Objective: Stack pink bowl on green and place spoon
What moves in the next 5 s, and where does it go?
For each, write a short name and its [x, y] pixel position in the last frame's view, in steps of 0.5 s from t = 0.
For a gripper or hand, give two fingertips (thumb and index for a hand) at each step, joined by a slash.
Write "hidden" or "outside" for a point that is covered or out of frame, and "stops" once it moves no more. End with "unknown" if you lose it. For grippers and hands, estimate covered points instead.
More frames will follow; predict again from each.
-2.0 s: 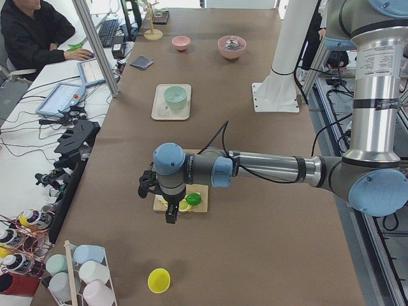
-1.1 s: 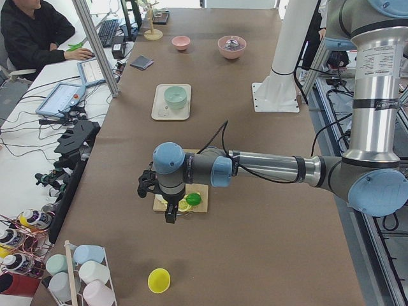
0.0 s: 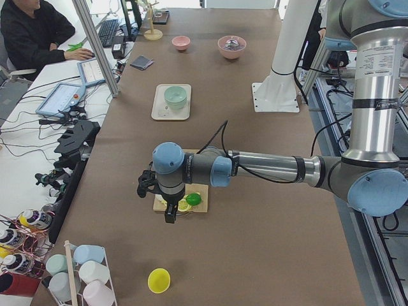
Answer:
hand on the left: [52, 46]/[52, 51] [43, 25]/[42, 29] [37, 8]/[36, 9] [40, 4]/[38, 1] stops
robot's left gripper: [173, 218]/[178, 196] [174, 219]/[179, 196] [174, 219]/[179, 196] [170, 214]/[176, 192] [159, 202]/[167, 181] [151, 189]/[158, 169] [150, 182]/[158, 162] [150, 179]/[156, 159] stops
robot's right gripper: [203, 7]/[202, 2] [203, 7]/[203, 2] [203, 7]/[203, 2] [203, 7]/[203, 2] [202, 7]/[201, 2] [198, 6]/[197, 2] [191, 12]/[189, 8] [183, 27]/[182, 22] [183, 37]/[183, 32] [185, 39]/[185, 35] [185, 40]/[185, 40]

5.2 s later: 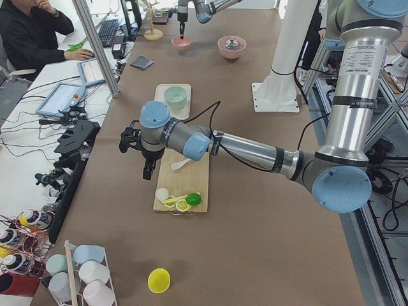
small pink bowl: [181, 43] [176, 41] [172, 41] [170, 43] [168, 45] [168, 47] [168, 49] [168, 51] [168, 51] [168, 51] [169, 56]
white spoon: [183, 163] [183, 163] [183, 163] [183, 163] [183, 163] [183, 163] [183, 163] [183, 163] [182, 161] [182, 160] [180, 154]
robot's left gripper: [149, 177]/[155, 157] [149, 176]/[155, 156] [151, 169]/[155, 149] [163, 155]/[162, 138] [181, 150]/[175, 135] [189, 157]/[184, 145] [189, 166]/[184, 155] [191, 166]/[187, 157] [192, 163]/[189, 158] [191, 161]/[190, 158] [189, 154]/[188, 151]
robot's right gripper: [184, 40]/[184, 39] [179, 36]/[179, 36] [175, 39]/[175, 39] [173, 42]/[173, 42] [171, 43]/[172, 42] [171, 46]/[171, 46] [171, 48]/[171, 48] [172, 49]/[172, 49] [171, 49]/[171, 49] [171, 49]/[171, 49] [172, 53]/[172, 53]

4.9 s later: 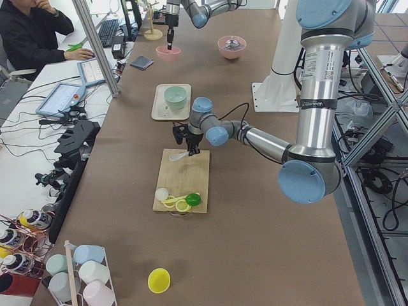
small pink bowl: [168, 53] [171, 66] [173, 78] [174, 87] [175, 89] stops
white spoon: [180, 156] [179, 151] [178, 148] [177, 147] [177, 147] [177, 147] [176, 137] [174, 125] [176, 108] [179, 90] [179, 88]
robot's left gripper: [190, 156]/[189, 153] [187, 149]/[186, 146] [187, 148]/[186, 145] [186, 147]/[185, 145] [186, 148]/[185, 145] [186, 148]/[185, 145] [186, 147]/[185, 144] [183, 124]/[182, 121] [182, 93]/[181, 90] [187, 86]/[185, 84] [188, 86]/[187, 84]
robot's right gripper: [171, 51]/[171, 51] [176, 64]/[176, 64] [176, 77]/[176, 76] [176, 82]/[176, 82] [177, 84]/[177, 84] [177, 86]/[177, 85] [176, 86]/[176, 82] [171, 77]/[173, 72] [170, 60]/[171, 56] [169, 53]/[169, 49] [169, 51]/[169, 47]

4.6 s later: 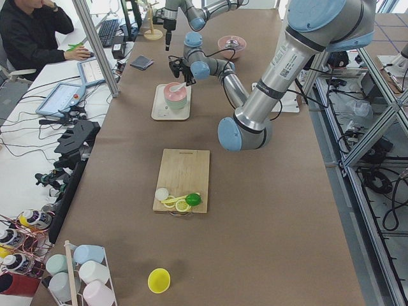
green-handled grabber tool: [83, 41] [83, 41] [83, 41] [83, 41] [83, 41] [83, 41] [83, 41] [83, 40] [82, 36] [82, 31] [81, 31]
hand on the right: [83, 47]/[89, 50] [83, 47]/[89, 50] [83, 48]/[89, 50] [83, 48]/[89, 50] [83, 49]/[90, 51] [82, 48]/[88, 51] [79, 45]/[84, 48] [77, 44]/[81, 48] [74, 41]/[79, 45] [71, 39]/[76, 42] [70, 38]/[75, 40]
robot's left gripper: [187, 86]/[186, 84] [188, 86]/[187, 84] [187, 88]/[185, 86] [187, 89]/[183, 81] [184, 92]/[179, 79] [177, 105]/[176, 92] [172, 127]/[172, 113] [174, 157]/[176, 142] [175, 195]/[176, 177] [181, 214]/[180, 193] [183, 217]/[182, 195]
robot's right gripper: [169, 52]/[169, 48] [169, 51]/[169, 47] [169, 51]/[169, 47] [169, 51]/[170, 47] [171, 45]/[171, 41] [177, 30]/[175, 24] [182, 21]/[179, 15] [185, 16]/[182, 9] [192, 11]/[191, 6] [198, 9]/[198, 5] [199, 9]/[199, 5]

